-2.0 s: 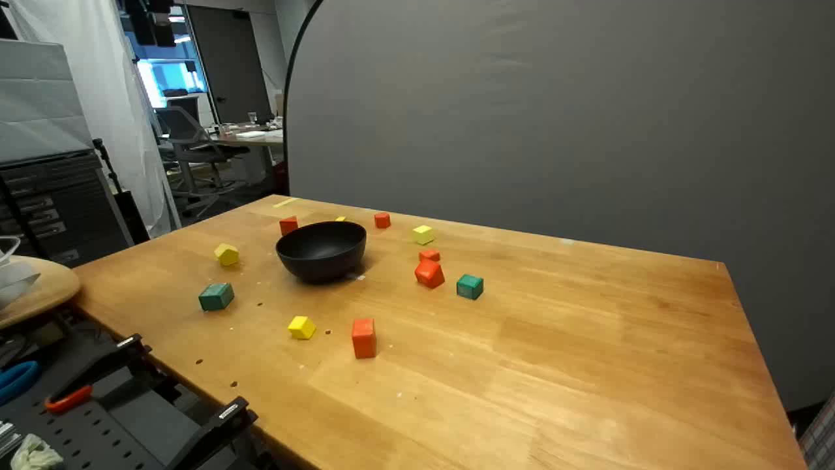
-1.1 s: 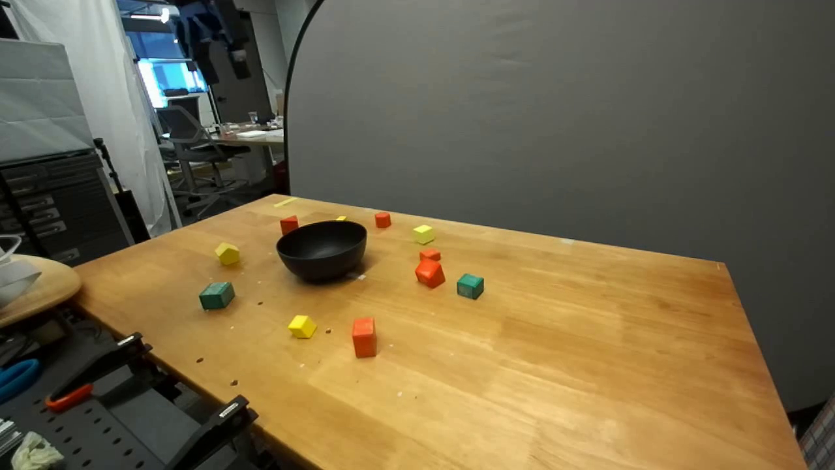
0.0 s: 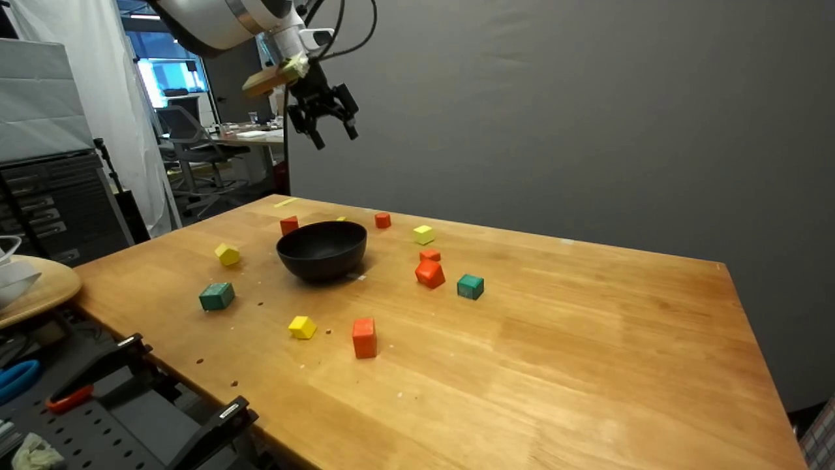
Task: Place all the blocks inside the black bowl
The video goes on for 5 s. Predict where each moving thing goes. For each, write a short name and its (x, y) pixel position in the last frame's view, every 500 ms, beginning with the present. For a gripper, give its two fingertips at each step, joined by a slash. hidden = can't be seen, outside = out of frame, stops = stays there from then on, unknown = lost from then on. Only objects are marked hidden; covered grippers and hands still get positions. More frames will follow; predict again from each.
small red block: (382, 221) (382, 221) (382, 221) (380, 209) (377, 195) (375, 181) (339, 208) (300, 238) (314, 259) stops
gripper: (354, 137)/(323, 147) (379, 192)/(349, 193) (388, 206)/(358, 205) (395, 214)/(366, 214) (390, 227)/(375, 226) (383, 191)/(370, 190) (341, 192)/(330, 192) (298, 241)/(289, 238) (326, 198)/(305, 199) (342, 191)/(315, 192) (345, 200)/(313, 203)

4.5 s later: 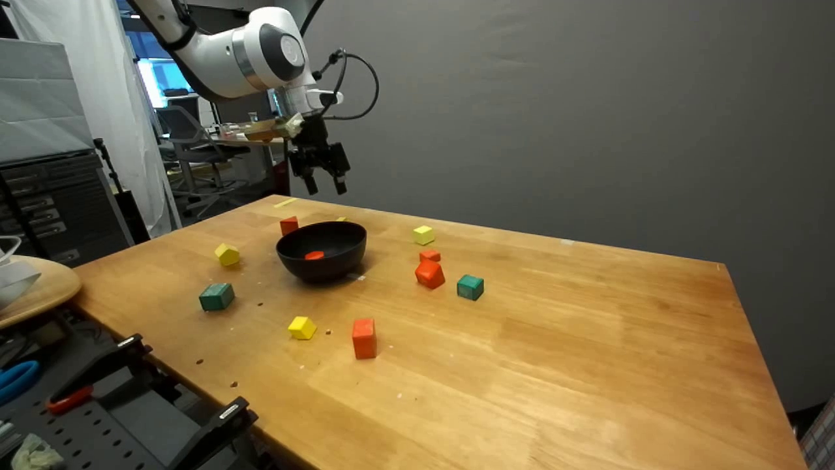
yellow block: (342, 223) (342, 223) (342, 223) (342, 223) (351, 221) (355, 219) (357, 219) (358, 219) (369, 219) stops
gripper: (343, 192)/(316, 194) (345, 200)/(313, 203) (349, 214)/(319, 219) (358, 234)/(340, 237) (358, 231)/(356, 231) (364, 222)/(354, 224) (367, 212)/(344, 217) (367, 225)/(352, 227) (366, 229)/(364, 230) (364, 216)/(354, 217) (368, 207)/(351, 208)

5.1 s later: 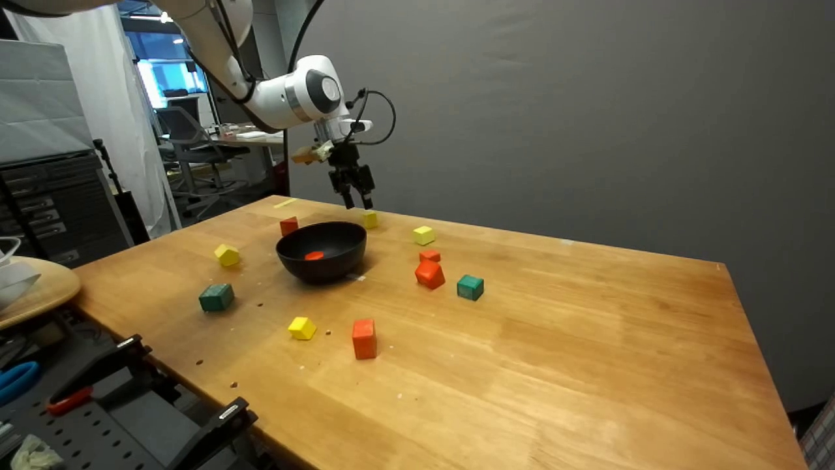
yellow block: (369, 219) (369, 219) (368, 219) (367, 219) (365, 219) (354, 209) (320, 204) (313, 244) hidden hidden hidden
gripper: (370, 208)/(353, 208) (395, 224)/(382, 220) (385, 227)/(381, 224) (381, 225)/(371, 218) (377, 226)/(370, 220) (364, 215)/(359, 212) (333, 214)/(327, 214) (324, 244)/(313, 240) (325, 198)/(306, 191) (317, 189)/(293, 184) (320, 216)/(293, 212)

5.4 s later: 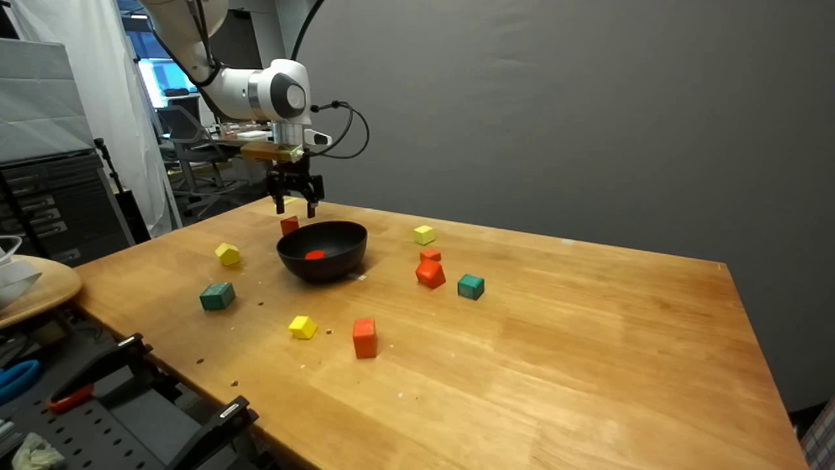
large red block: (290, 226) (290, 226) (299, 203) (312, 199) (310, 230) (312, 238) stops
gripper: (312, 218)/(283, 215) (301, 236)/(286, 235) (308, 214)/(292, 214) (327, 199)/(314, 199) (319, 247)/(306, 245) (312, 209)/(287, 208) (261, 143)/(235, 146) (255, 162)/(227, 163) (238, 229)/(215, 221) (224, 262)/(207, 250) (233, 257)/(225, 251)

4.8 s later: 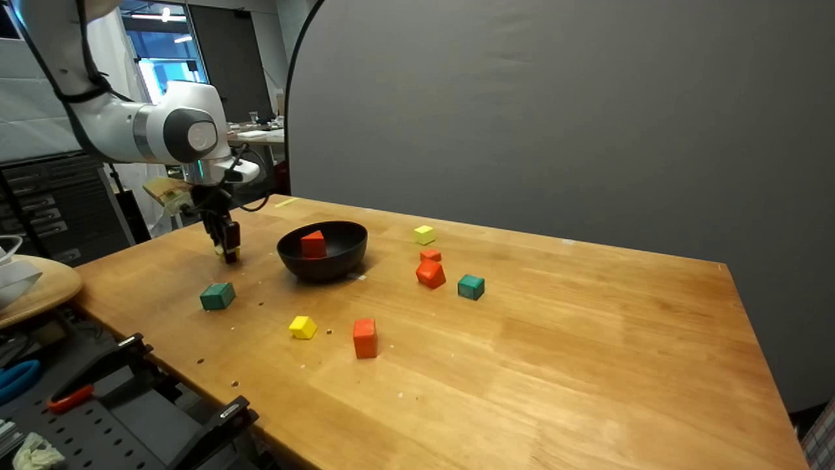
large red block: (313, 244) (313, 244) (313, 244) (313, 244) (330, 241) (335, 248) stops
yellow faceted block: (227, 252) (250, 245) (273, 237) (294, 238) (313, 254) (313, 264) stops
gripper: (231, 261)/(221, 254) (241, 251)/(233, 245) (275, 245)/(272, 239) (294, 248)/(294, 241) (319, 240)/(317, 232) (295, 233)/(288, 222) (274, 237)/(266, 227) (261, 257)/(256, 243) (211, 311)/(222, 284) (214, 302)/(221, 286) (235, 281)/(239, 264)

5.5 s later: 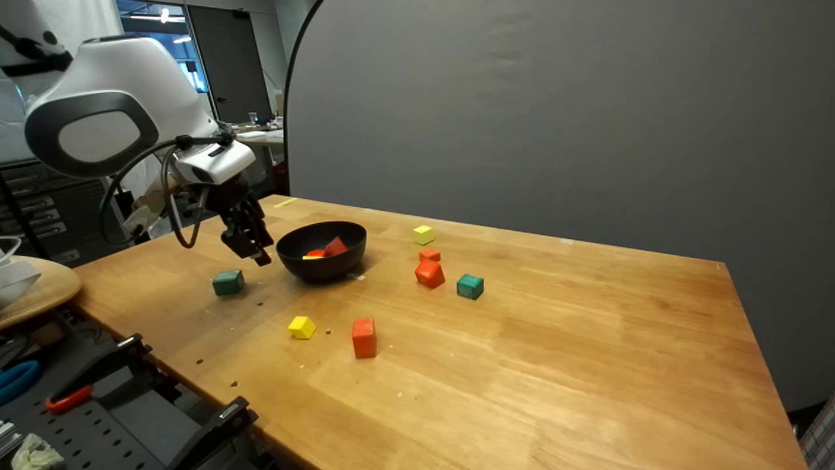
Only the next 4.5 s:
gripper: (266, 262)/(268, 245) (252, 269)/(254, 241) (231, 278)/(233, 252) (244, 296)/(244, 281) (244, 294)/(244, 281) (238, 274)/(239, 260) (233, 268)/(233, 247) (243, 276)/(238, 257) (231, 285)/(228, 275) (230, 285)/(228, 279)

